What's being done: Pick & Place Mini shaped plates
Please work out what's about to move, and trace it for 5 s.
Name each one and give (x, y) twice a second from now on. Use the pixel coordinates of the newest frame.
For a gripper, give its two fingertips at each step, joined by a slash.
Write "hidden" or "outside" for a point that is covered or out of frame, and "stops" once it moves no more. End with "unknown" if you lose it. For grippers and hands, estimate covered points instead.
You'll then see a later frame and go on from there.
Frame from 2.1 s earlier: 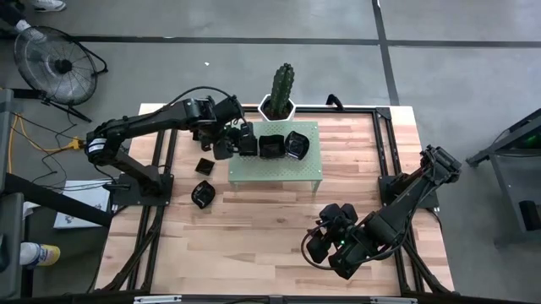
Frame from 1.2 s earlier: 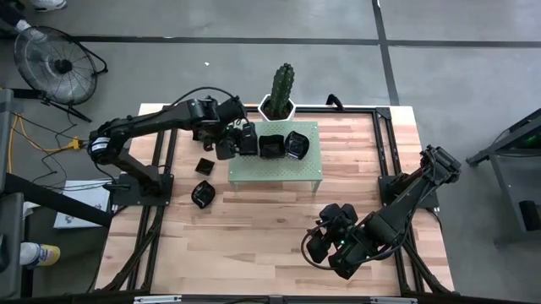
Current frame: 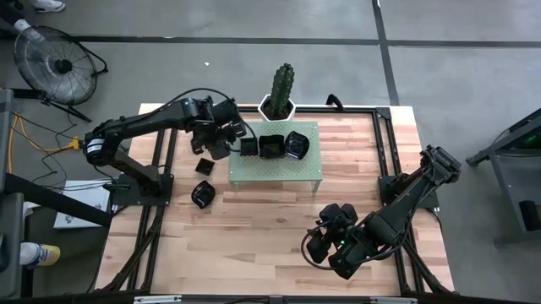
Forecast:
robot's left gripper: (232, 144)/(225, 147) (213, 158)/(207, 164) (203, 175)/(201, 182) (193, 178)/(196, 184) (193, 177)/(197, 181) (193, 179)/(197, 184) (196, 181)/(199, 187) stops

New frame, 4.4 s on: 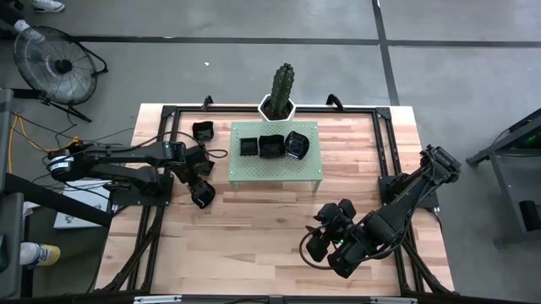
black leaf-shaped mini plate: (203, 194) (203, 195) (203, 196) (204, 197) (210, 178) (222, 162) (233, 154) (232, 148) stops
robot's left gripper: (198, 184)/(200, 187) (196, 185)/(198, 189) (198, 188)/(199, 188) (201, 188)/(201, 188) (200, 171)/(200, 171) (215, 150)/(215, 150) (227, 147)/(227, 147) (222, 141)/(222, 141) (221, 141)/(221, 141) (222, 142)/(222, 142) (224, 144)/(224, 144)
robot's right gripper: (307, 226)/(314, 217) (306, 226)/(314, 217) (307, 226)/(314, 217) (307, 225)/(314, 216) (301, 219)/(309, 211) (265, 193)/(273, 186) (248, 174)/(256, 166) (247, 169)/(258, 161) (241, 157)/(252, 151) (238, 152)/(247, 146) (242, 150)/(243, 149)

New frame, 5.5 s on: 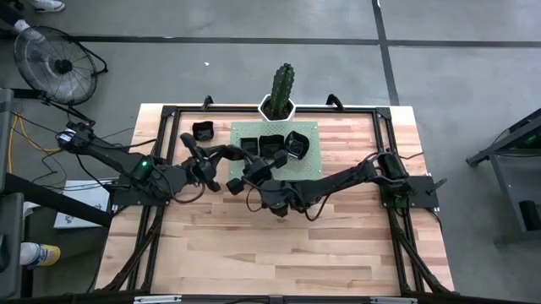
black leaf-shaped mini plate: (233, 152) (233, 151) (242, 141) (274, 113) (282, 121) (290, 129) (297, 136) (297, 138) (298, 140) (298, 144) (300, 148)
robot's left gripper: (225, 146)/(227, 149) (217, 137)/(222, 147) (197, 127)/(204, 141) (194, 137)/(198, 151) stops
robot's right gripper: (242, 150)/(242, 150) (244, 150)/(244, 150) (254, 139)/(254, 139) (285, 111)/(285, 111) (311, 118)/(311, 118) (311, 129)/(311, 129) (307, 132)/(307, 132) (308, 131)/(308, 131) (308, 135)/(308, 135) (306, 138)/(306, 138) (311, 140)/(311, 140)

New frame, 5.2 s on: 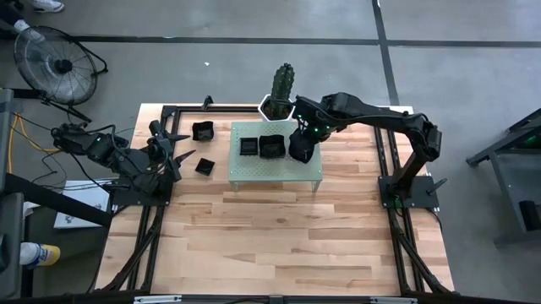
robot's left gripper: (191, 137)/(196, 150) (191, 137)/(196, 150) (191, 137)/(196, 150) (185, 143)/(191, 154) (182, 161)/(188, 170) (209, 190)/(212, 197) (216, 182)/(219, 189) (210, 170)/(214, 175) (203, 167)/(209, 172) (196, 158)/(203, 164) (193, 163)/(200, 169)
robot's right gripper: (311, 140)/(311, 140) (309, 141)/(313, 139) (309, 141)/(315, 139) (321, 133)/(327, 130) (327, 136)/(333, 133) stops

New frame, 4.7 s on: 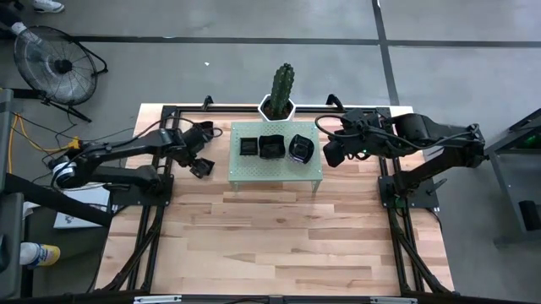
black square mini plate: (205, 166) (205, 166) (205, 166) (205, 166) (205, 167) (205, 168) (206, 166) (209, 158) (214, 143) (225, 136) (240, 139)
robot's left gripper: (193, 161)/(200, 167) (198, 162)/(205, 168) (196, 163)/(203, 169) (197, 164)/(202, 169) (197, 165)/(201, 168) (198, 166)/(200, 167) (198, 165)/(198, 165) (201, 158)/(201, 158) (204, 137)/(204, 137) (217, 133)/(217, 133) (233, 145)/(233, 145)

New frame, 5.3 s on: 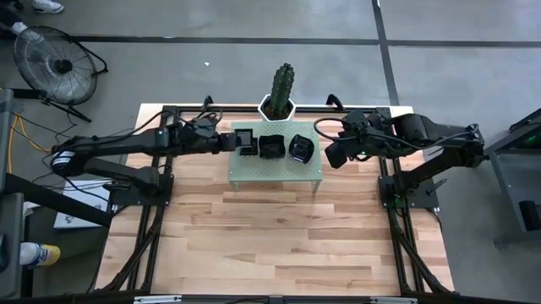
black square mini plate: (243, 138) (248, 143) (248, 145) stops
robot's left gripper: (236, 141)/(236, 141) (240, 145)/(240, 145) (241, 147)/(242, 147) (240, 147)/(243, 147) (235, 142)/(237, 142) (219, 135)/(222, 137) (208, 135)/(210, 138) (209, 138)/(210, 143) (208, 137)/(208, 145) (205, 136)/(205, 144) (201, 133)/(200, 141)
robot's right gripper: (332, 139)/(338, 135) (334, 141)/(339, 137) (333, 143)/(339, 138) (333, 143)/(339, 139) (334, 144)/(340, 139) (338, 147)/(344, 143) (339, 152)/(345, 148) (341, 154)/(347, 150) (345, 151)/(350, 147) stops

